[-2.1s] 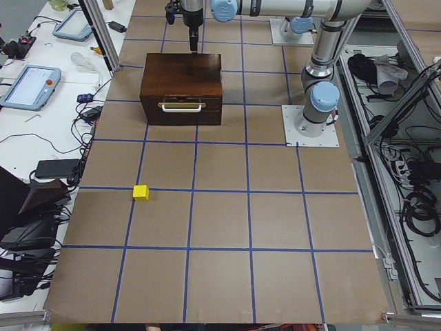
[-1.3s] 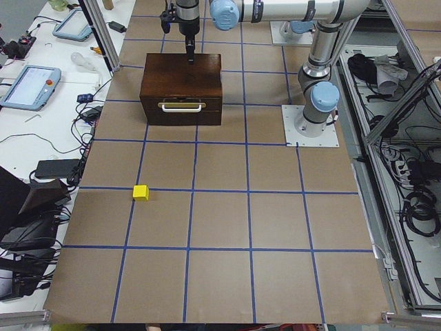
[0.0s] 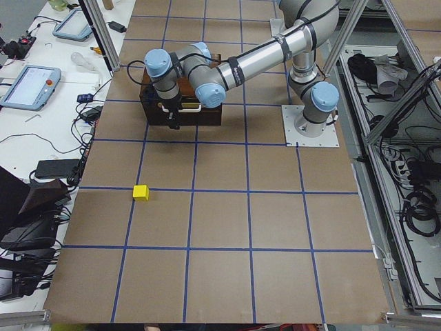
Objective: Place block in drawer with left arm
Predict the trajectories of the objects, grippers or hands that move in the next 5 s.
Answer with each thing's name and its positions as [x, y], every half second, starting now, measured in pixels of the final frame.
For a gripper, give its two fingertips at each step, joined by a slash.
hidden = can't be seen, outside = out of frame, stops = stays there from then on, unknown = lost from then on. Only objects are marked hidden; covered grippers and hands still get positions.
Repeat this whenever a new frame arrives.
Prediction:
wooden drawer with white handle: [182, 94] [182, 94] [182, 94] [182, 94] [182, 95] [182, 96] [182, 100] [182, 105] [182, 109] [182, 112] [182, 116]
robot's left gripper: [178, 128]/[181, 110] [178, 130]/[181, 112] [179, 127]/[182, 108] [182, 127]/[183, 109] [181, 129]/[183, 110] [181, 130]/[182, 111] [178, 132]/[181, 114] [179, 140]/[180, 121] [181, 145]/[181, 126] [182, 149]/[181, 130] [183, 154]/[182, 134]

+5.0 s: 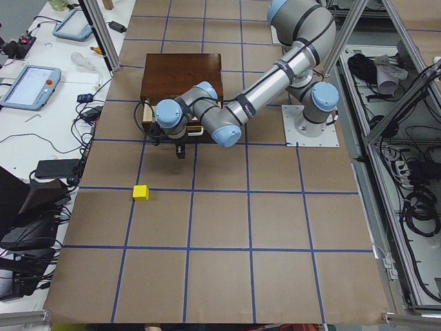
robot's left gripper: [183, 154]/[182, 134] [184, 157]/[183, 137] [184, 156]/[183, 137] [185, 155]/[183, 135] [182, 149]/[180, 128] [173, 155]/[175, 134] [162, 166]/[170, 146] [150, 178]/[166, 161] [139, 184]/[160, 172] [136, 186]/[159, 179] [134, 184]/[156, 181]

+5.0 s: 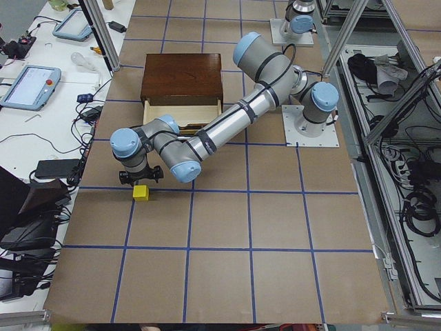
yellow block: [141, 192] [141, 192] [141, 192] [141, 193] [141, 193] [141, 193] [146, 171] [152, 146] [162, 128] [175, 114] [180, 111]
robot's left gripper: [135, 184]/[157, 181] [131, 186]/[153, 185] [131, 189]/[152, 188] [132, 192]/[153, 191] [136, 193]/[151, 192] [137, 193]/[149, 193] [136, 180]/[149, 180] [143, 150]/[156, 148] [161, 121]/[174, 119] [173, 110]/[185, 108] [177, 114]/[189, 114]

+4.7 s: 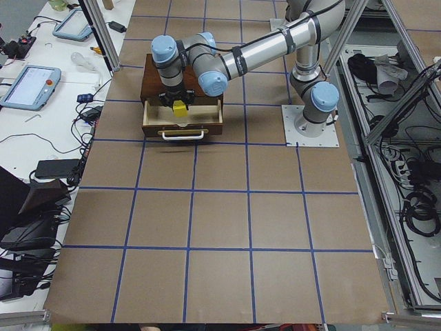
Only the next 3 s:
yellow block: [180, 109] [181, 112] [181, 116] stops
robot's left gripper: [175, 110]/[187, 109] [177, 116]/[189, 116] [178, 118]/[190, 117] [176, 117]/[194, 116] [172, 106]/[192, 102] [176, 86]/[193, 77] [185, 70]/[197, 59]

